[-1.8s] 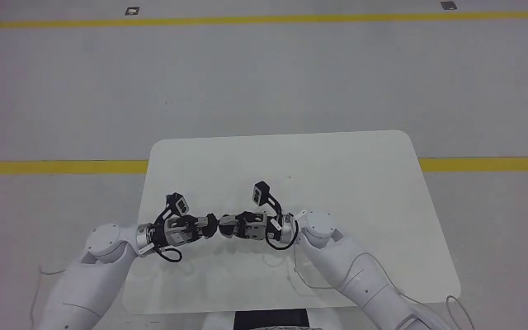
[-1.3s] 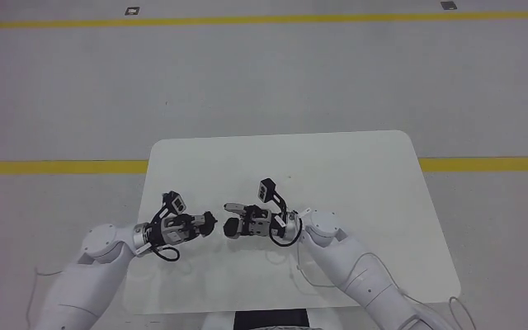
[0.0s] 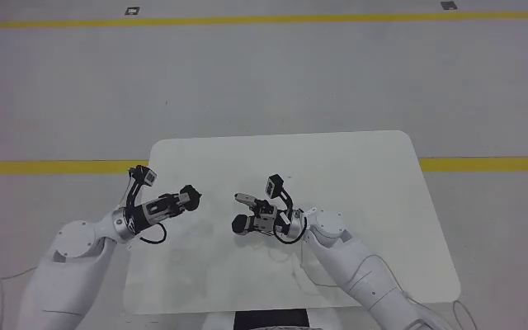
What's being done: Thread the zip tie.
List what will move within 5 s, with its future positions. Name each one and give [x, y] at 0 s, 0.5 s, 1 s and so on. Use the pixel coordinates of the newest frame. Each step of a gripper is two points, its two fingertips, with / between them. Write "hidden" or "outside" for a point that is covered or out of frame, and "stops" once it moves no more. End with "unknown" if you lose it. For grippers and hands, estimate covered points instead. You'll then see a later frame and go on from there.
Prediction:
black zip tie: [200, 196] [182, 166] [171, 148] stops
robot's left gripper: [199, 194]/[199, 194] [178, 153]/[178, 153] [168, 147]/[168, 147] stops
robot's right gripper: [237, 193]/[233, 225] [237, 193]/[233, 225] [237, 193]/[233, 225] [237, 193]/[233, 225] [236, 195]/[233, 226] [224, 216]/[246, 233] [227, 215]/[255, 228] [228, 212]/[263, 217] [232, 215]/[271, 218] [230, 218]/[270, 222] [235, 218]/[272, 222]

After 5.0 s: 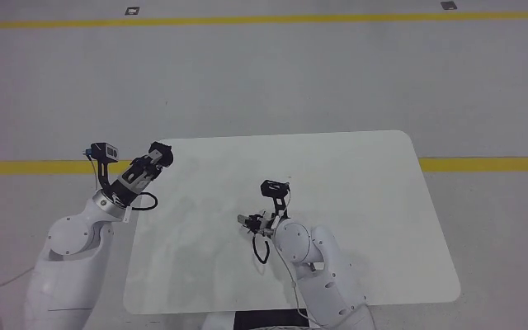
robot's right gripper: [235, 218]/[272, 222] [244, 220]/[266, 223] [246, 220]/[265, 222] [248, 221]/[266, 222] [248, 221]/[263, 220] [251, 222]/[259, 221] [247, 223]/[258, 220] [232, 227]/[272, 218] [230, 232]/[271, 212] [228, 239]/[263, 209] [232, 234]/[264, 201]

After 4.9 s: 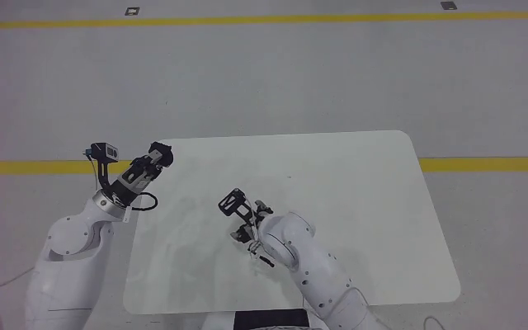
robot's right gripper: [229, 239]/[262, 206] [242, 228]/[269, 197] [255, 222]/[260, 216] [256, 225]/[264, 216] stops

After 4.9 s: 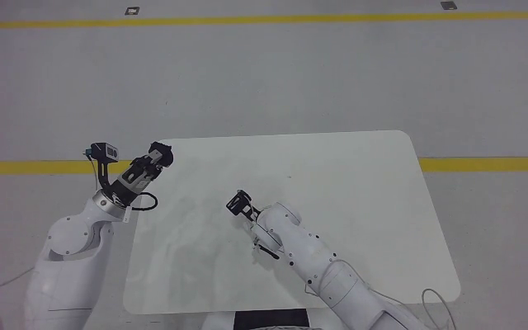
black zip tie: [171, 148] [171, 148] [171, 148] [171, 148] [171, 148] [171, 148] [171, 148] [170, 150] [170, 158] [172, 167] [174, 175]
black zip tie: hidden hidden hidden hidden hidden [256, 215] [248, 207] [239, 195] [223, 174] [212, 166] [201, 158]
robot's left gripper: [168, 147]/[168, 147] [168, 147]/[168, 147] [168, 147]/[168, 147] [168, 147]/[168, 147] [168, 147]/[168, 147] [168, 147]/[168, 147] [168, 147]/[168, 147] [168, 147]/[168, 147] [169, 162]/[169, 162] [171, 167]/[171, 167] [174, 178]/[174, 178]
robot's right gripper: [259, 225]/[264, 219] [261, 225]/[264, 221] [262, 223]/[263, 222] [261, 224]/[261, 224] [259, 227]/[260, 226] [254, 218]/[255, 218] [245, 204]/[245, 204] [237, 193]/[238, 193] [221, 167]/[221, 167] [217, 167]/[217, 167] [204, 150]/[204, 150]

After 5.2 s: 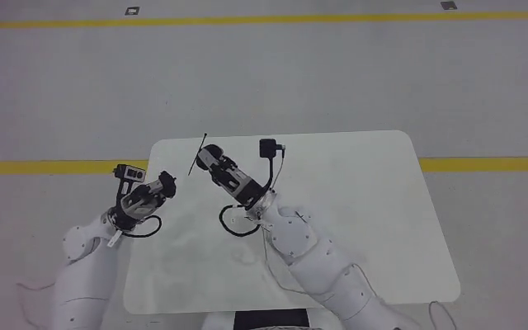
black zip tie: [197, 154] [188, 159] [179, 165] [183, 161] [187, 158] [184, 164] stops
robot's left gripper: [173, 178]/[173, 178] [178, 178]/[178, 178] stops
robot's right gripper: [198, 150]/[199, 150] [192, 154]/[192, 154] [179, 162]/[179, 162] [184, 158]/[184, 158] [189, 154]/[189, 153] [183, 162]/[183, 161] stops

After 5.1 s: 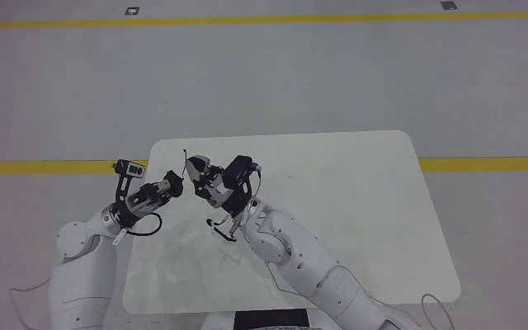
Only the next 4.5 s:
black zip tie: [182, 179] [184, 178] [184, 177] [184, 178] [184, 179] [183, 180] [174, 175] [170, 178] [165, 178] [165, 176]
black zip tie: [185, 164] [186, 166] [186, 169] [185, 172] [184, 174] [183, 177] [173, 171] [169, 173] [163, 174] [163, 172]
robot's left gripper: [181, 179]/[181, 178] [183, 176]/[183, 176] [183, 177]/[183, 176] [183, 177]/[183, 177] [183, 178]/[183, 178] [181, 179]/[180, 179] [176, 175]/[175, 175] [170, 180]/[170, 180] [161, 173]/[160, 173] [164, 177]/[164, 177]
robot's right gripper: [185, 161]/[185, 161] [185, 163]/[186, 162] [185, 166]/[186, 165] [184, 168]/[185, 168] [183, 172]/[184, 172] [183, 175]/[183, 174] [179, 184]/[200, 165] [184, 198]/[224, 160] [175, 211]/[214, 162] [166, 220]/[199, 164]

